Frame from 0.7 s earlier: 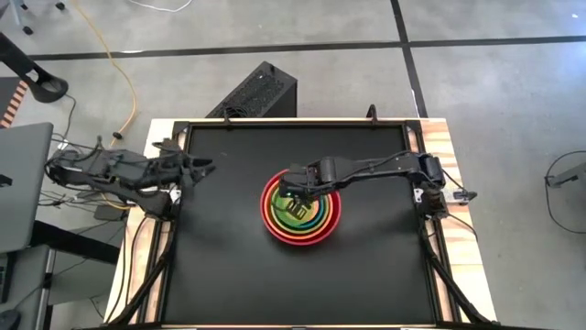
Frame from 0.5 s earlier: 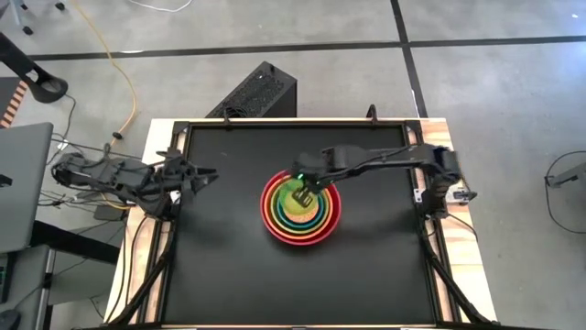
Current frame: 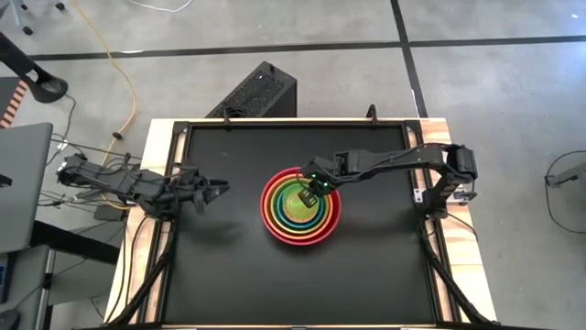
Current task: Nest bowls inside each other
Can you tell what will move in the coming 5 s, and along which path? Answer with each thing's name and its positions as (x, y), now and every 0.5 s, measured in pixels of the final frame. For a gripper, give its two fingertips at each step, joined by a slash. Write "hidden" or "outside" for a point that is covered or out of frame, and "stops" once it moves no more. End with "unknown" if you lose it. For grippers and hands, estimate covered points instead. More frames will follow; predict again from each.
robot's left gripper: (227, 183)/(228, 187) (228, 183)/(228, 187) (228, 184)/(228, 188) (228, 185)/(227, 191) (226, 182)/(225, 188) (229, 187)/(228, 191) (226, 187)/(226, 191) (228, 200)/(228, 200) stops
robot's right gripper: (309, 191)/(309, 191) (308, 197)/(309, 196) (309, 195)/(316, 189) (320, 212)/(321, 199) (334, 204)/(333, 194) (352, 190)/(352, 187) (362, 196)/(362, 196) (365, 192)/(365, 191) stops

